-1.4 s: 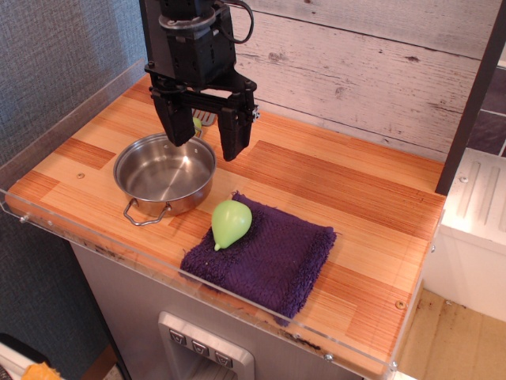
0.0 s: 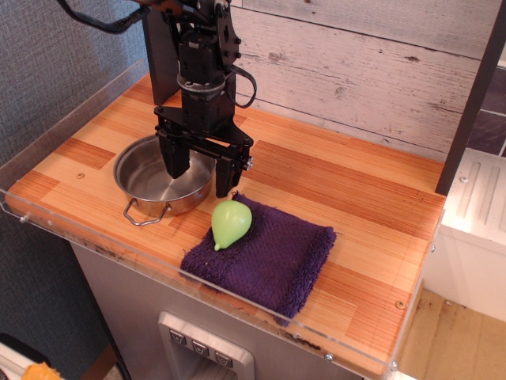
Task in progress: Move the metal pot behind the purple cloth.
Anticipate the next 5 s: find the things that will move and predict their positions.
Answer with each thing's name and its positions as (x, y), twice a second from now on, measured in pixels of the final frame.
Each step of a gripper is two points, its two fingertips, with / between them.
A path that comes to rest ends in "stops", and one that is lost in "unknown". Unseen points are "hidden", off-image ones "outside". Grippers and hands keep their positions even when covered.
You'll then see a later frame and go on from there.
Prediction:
metal pot: (165, 174) (161, 173) (161, 170) (157, 155) (230, 139) (315, 143) (325, 155) (335, 168) (338, 173) (339, 176) (340, 178)
black robot gripper: (178, 176)/(222, 196) (192, 184)/(212, 194) (193, 185)/(206, 192) (187, 159)/(200, 167) (260, 136)/(274, 144) (345, 146)/(359, 153) (356, 166)/(370, 173) (368, 186)/(382, 193) (337, 169)/(365, 179) (296, 142)/(341, 157) (271, 127)/(327, 143)

